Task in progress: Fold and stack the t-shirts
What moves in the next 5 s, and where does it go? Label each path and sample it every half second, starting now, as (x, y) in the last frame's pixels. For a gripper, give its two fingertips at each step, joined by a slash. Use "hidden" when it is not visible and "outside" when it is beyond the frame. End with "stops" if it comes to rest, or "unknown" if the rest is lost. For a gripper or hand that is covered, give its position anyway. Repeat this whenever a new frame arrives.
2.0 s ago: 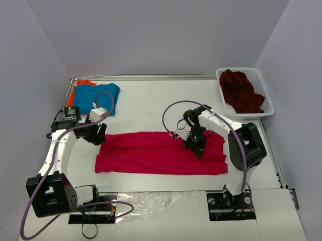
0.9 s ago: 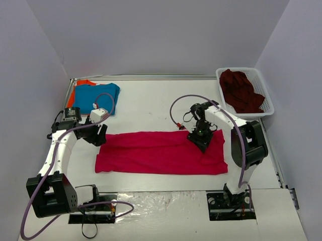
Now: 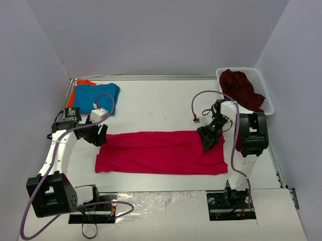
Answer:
crimson t-shirt: (162, 153) (162, 153) (162, 148) (162, 142) (162, 139) stops
robot's left gripper: (98, 138)/(106, 142) (111, 145)/(112, 145) (114, 139)/(114, 139) (111, 133)/(111, 133) (107, 126)/(107, 126) (107, 134)/(107, 134) (107, 136)/(107, 136) stops
robot's right gripper: (205, 152)/(208, 150) (207, 150)/(210, 149) (207, 145)/(209, 144) (205, 129)/(206, 129) (203, 132)/(205, 131) (200, 135)/(202, 134) (195, 135)/(196, 135) (196, 137)/(198, 137) (197, 136)/(197, 136) (194, 135)/(194, 135) (191, 146)/(191, 146)

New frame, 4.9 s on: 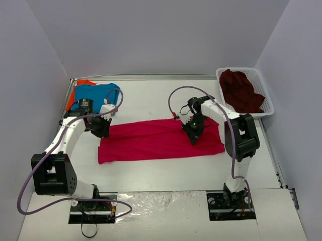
crimson t-shirt: (162, 139) (161, 140) (161, 140) (162, 140) (161, 139) (156, 131) (153, 125) (153, 125) (153, 125) (154, 124) (159, 123)
robot's left gripper: (108, 137)/(108, 137) (108, 137)/(108, 137) (102, 132)/(114, 140) (103, 128)/(115, 138) (100, 126)/(113, 136) (94, 123)/(108, 132) (91, 123)/(106, 130) (90, 125)/(105, 132) (86, 125)/(102, 132) stops
robot's right gripper: (192, 145)/(192, 145) (186, 149)/(187, 149) (196, 134)/(206, 123) (208, 136)/(208, 136) (206, 138)/(206, 138) (196, 107)/(196, 107) (184, 92)/(184, 92) (172, 82)/(172, 82) (146, 130)/(146, 130) (145, 141)/(145, 141) (155, 141)/(155, 141)

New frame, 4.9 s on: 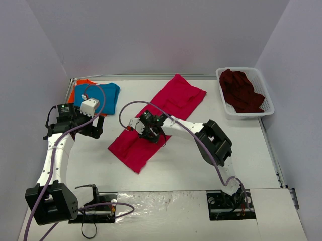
crimson t-shirt: (157, 124) (172, 119) (179, 116) (179, 116) (179, 116) (179, 116) (176, 117) (172, 118) (173, 119) (177, 119) (178, 119)
robot's left gripper: (85, 126)/(101, 132) (89, 126)/(104, 132) (91, 127)/(106, 132) stops
robot's right gripper: (152, 141)/(152, 141) (179, 130)/(179, 130) (182, 122)/(182, 122) (193, 99)/(193, 99) (193, 104)/(193, 104) (190, 103)/(190, 103) (174, 105)/(174, 105) (173, 110)/(173, 110) (186, 109)/(186, 109) (190, 106)/(190, 106) (188, 92)/(188, 92)

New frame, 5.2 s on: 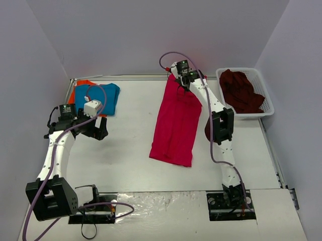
crimson t-shirt: (178, 119) (178, 119) (178, 119) (176, 119) (173, 119) stops
robot's left gripper: (93, 128)/(107, 134) (92, 128)/(106, 134) (92, 129)/(106, 134) (91, 129)/(105, 134) (90, 129)/(105, 134) (90, 129)/(105, 134) (89, 129)/(103, 134) (93, 123)/(108, 133) (128, 144)/(132, 162) (139, 149)/(139, 167) (150, 147)/(150, 165)
robot's right gripper: (191, 87)/(191, 87) (195, 93)/(195, 93) (193, 94)/(193, 94) (181, 94)/(181, 94) (175, 94)/(175, 94) (173, 93)/(173, 93) (176, 92)/(176, 92) (190, 94)/(201, 82) (200, 138)/(206, 131) (209, 132)/(214, 129) (212, 134)/(216, 131)

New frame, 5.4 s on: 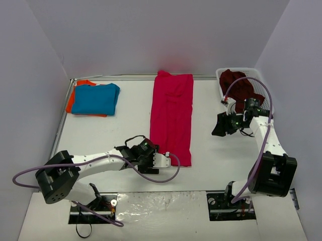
robot's left gripper: (148, 153)/(148, 167) (150, 156)/(150, 164) (152, 160)/(152, 160) (151, 163)/(151, 163) (154, 156)/(154, 157) (150, 156)/(150, 156) (150, 154)/(150, 154) (150, 156)/(150, 156) stops
robot's right gripper: (212, 133)/(217, 131) (212, 134)/(217, 132) (212, 134)/(216, 132) (212, 133)/(215, 132) (192, 136)/(195, 130) (186, 151)/(187, 144) (183, 158)/(184, 148) (183, 162)/(183, 156) (182, 171)/(181, 164) (180, 172)/(179, 165) (180, 167)/(180, 167)

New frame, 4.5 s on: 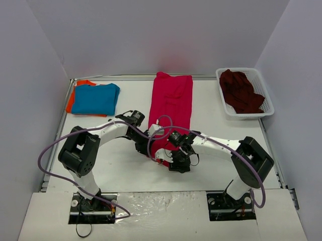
crimson t-shirt: (170, 120) (170, 120) (171, 120) (171, 122) (170, 121) (170, 119) (170, 117) (170, 115) (170, 114) stops
robot's left gripper: (150, 156)/(150, 156) (149, 157)/(149, 157) (147, 160)/(147, 160) (145, 165)/(145, 165) (147, 155)/(147, 155) (146, 144)/(146, 144) (149, 128)/(149, 129) (151, 121)/(151, 121) (153, 115)/(153, 115) stops
robot's right gripper: (181, 173)/(180, 166) (179, 167)/(179, 167) (183, 164)/(183, 164) (186, 162)/(186, 162) (185, 159)/(185, 159) (185, 146)/(185, 146) (186, 134)/(186, 134) (187, 126)/(187, 126) (188, 120)/(188, 120) (187, 118)/(187, 118) (188, 120)/(188, 117)

